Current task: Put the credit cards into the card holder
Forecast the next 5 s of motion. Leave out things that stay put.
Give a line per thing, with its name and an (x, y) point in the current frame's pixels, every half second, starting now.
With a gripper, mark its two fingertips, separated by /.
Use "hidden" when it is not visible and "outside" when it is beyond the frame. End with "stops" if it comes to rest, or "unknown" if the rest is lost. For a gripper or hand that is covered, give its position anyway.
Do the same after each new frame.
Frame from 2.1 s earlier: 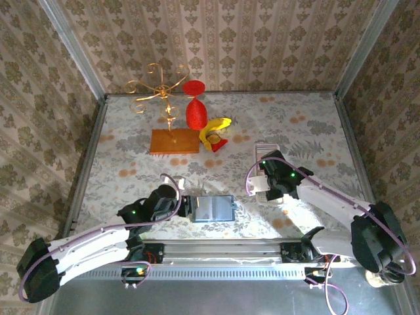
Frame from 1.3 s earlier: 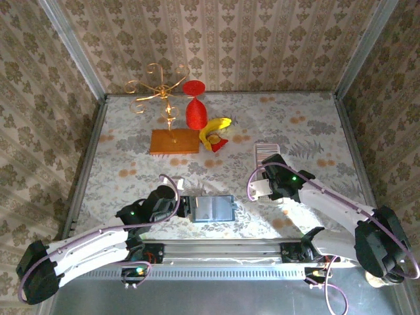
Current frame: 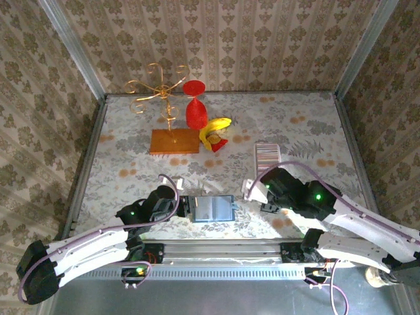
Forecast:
gold credit card: hidden (220, 199) (219, 204) (218, 203) (215, 204) (211, 206) (214, 206) (217, 206) (214, 207) (211, 206) (209, 206)
robot's left gripper: (190, 198)/(195, 199) (188, 203)/(197, 202) (190, 205)/(198, 205) (191, 208)/(198, 208) stops
robot's right gripper: (256, 193)/(256, 193) (226, 198)/(226, 198) (218, 202)/(218, 202) (221, 203)/(221, 203) (220, 204)/(220, 204) stops

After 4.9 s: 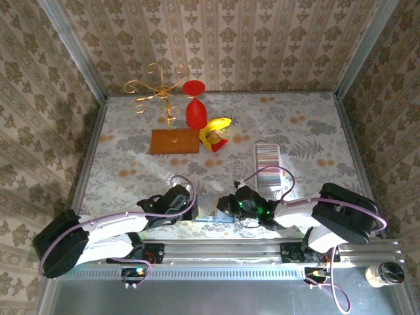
robot's right gripper: (218, 205)/(218, 205) (217, 208)/(217, 208) (217, 210)/(220, 212) (216, 210)/(220, 212) (210, 208)/(214, 210) (215, 212)/(218, 212) (210, 211)/(213, 212) (223, 215)/(231, 216) (218, 215)/(227, 215) (216, 213)/(225, 214) (206, 210)/(215, 211)

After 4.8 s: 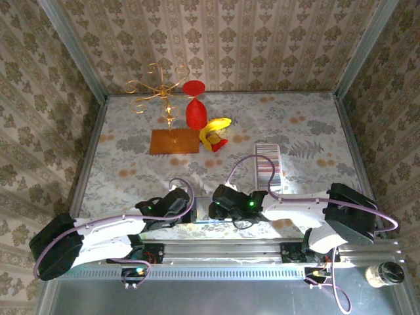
robot's left gripper: (192, 212)/(196, 212) (180, 207)/(187, 206) (179, 207)/(186, 206) (196, 203)/(201, 203) (201, 204)/(205, 204) (202, 204)/(204, 204) (203, 206)/(204, 206) (200, 205)/(202, 205) (192, 204)/(200, 204) (189, 207)/(199, 207) (190, 210)/(199, 210)
robot's right gripper: (213, 212)/(222, 213) (198, 211)/(208, 212) (208, 183)/(220, 179) (264, 191)/(266, 167) (269, 192)/(266, 169) (270, 190)/(266, 174) (270, 187)/(269, 182) (267, 193)/(267, 193) (237, 188)/(237, 188) (218, 200)/(218, 200) (218, 204)/(218, 204)

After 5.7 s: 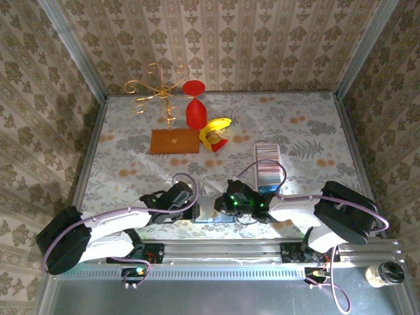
gold credit card: (211, 207) (210, 207) (210, 207) (209, 208) (208, 209) (207, 210) (206, 210) stops
robot's right gripper: (216, 206)/(216, 206) (215, 206)/(215, 206) (217, 209)/(220, 210) (213, 209)/(218, 211) (214, 210)/(225, 211) (210, 210)/(217, 211) (211, 210)/(215, 210) (210, 212)/(212, 212) (209, 212)/(211, 212) (206, 210)/(213, 210) (221, 204)/(232, 204)

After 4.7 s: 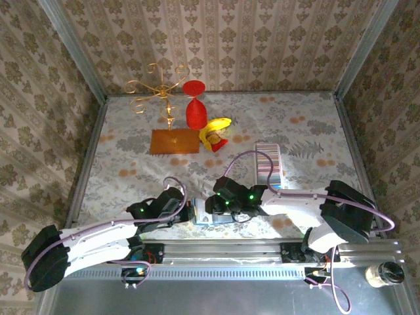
robot's left gripper: (194, 210)/(194, 210) (191, 209)/(191, 209) (192, 207)/(192, 207) (192, 207)/(192, 207) (204, 205)/(204, 205) (220, 209)/(220, 209) (211, 204)/(216, 205) (203, 209)/(204, 209) (208, 213)/(208, 213) stops
robot's right gripper: (209, 208)/(218, 209) (225, 206)/(238, 205) (223, 207)/(230, 206) (229, 207)/(229, 207) (232, 210)/(232, 210) (232, 209)/(232, 209) (232, 209)/(232, 209) (231, 210)/(231, 210) (223, 208)/(223, 208) (217, 209)/(217, 209) (216, 210)/(216, 210)

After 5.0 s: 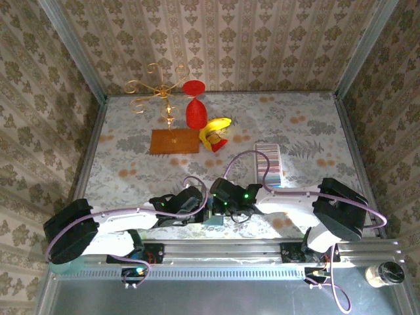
robot's left gripper: (208, 213)/(208, 213) (208, 213)/(208, 213) (208, 213)/(208, 213) (207, 213)/(207, 213) (206, 214)/(206, 214) (208, 214)/(208, 214) (208, 214)/(208, 214) (207, 214)/(208, 214) (208, 214)/(208, 214) (207, 214)/(207, 214) (193, 206)/(198, 205)

